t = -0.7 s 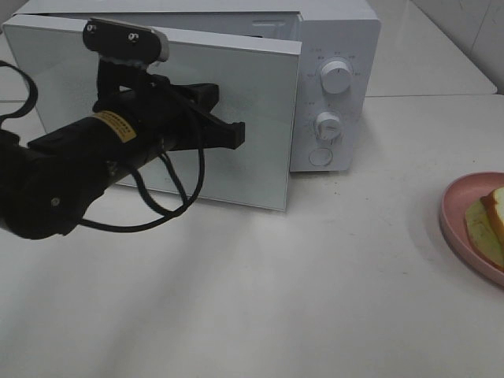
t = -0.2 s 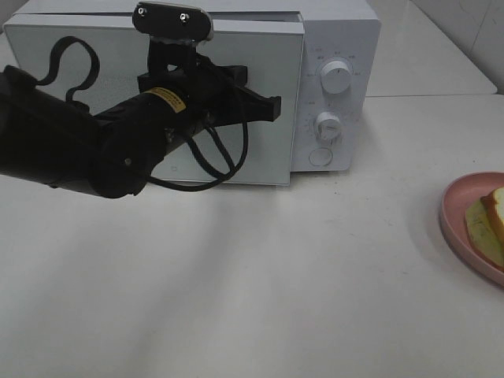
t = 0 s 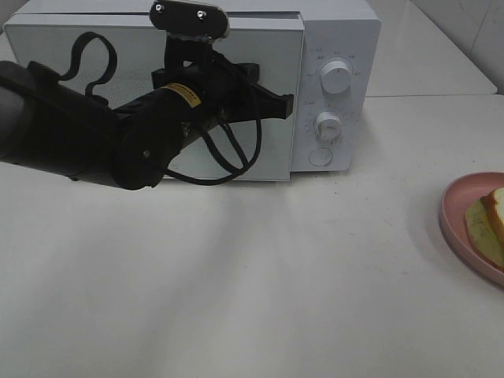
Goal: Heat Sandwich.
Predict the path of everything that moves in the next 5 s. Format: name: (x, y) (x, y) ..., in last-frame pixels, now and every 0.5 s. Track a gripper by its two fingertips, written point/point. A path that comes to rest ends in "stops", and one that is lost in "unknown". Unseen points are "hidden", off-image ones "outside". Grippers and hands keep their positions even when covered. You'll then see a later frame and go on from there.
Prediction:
black robot gripper: (291, 106)/(257, 72) (302, 106)/(268, 73) (311, 106)/(277, 74) (304, 101)/(269, 72) (304, 136)/(276, 107) (298, 180)/(286, 146) (228, 180)/(217, 135) (113, 155)/(96, 100) outside outside outside

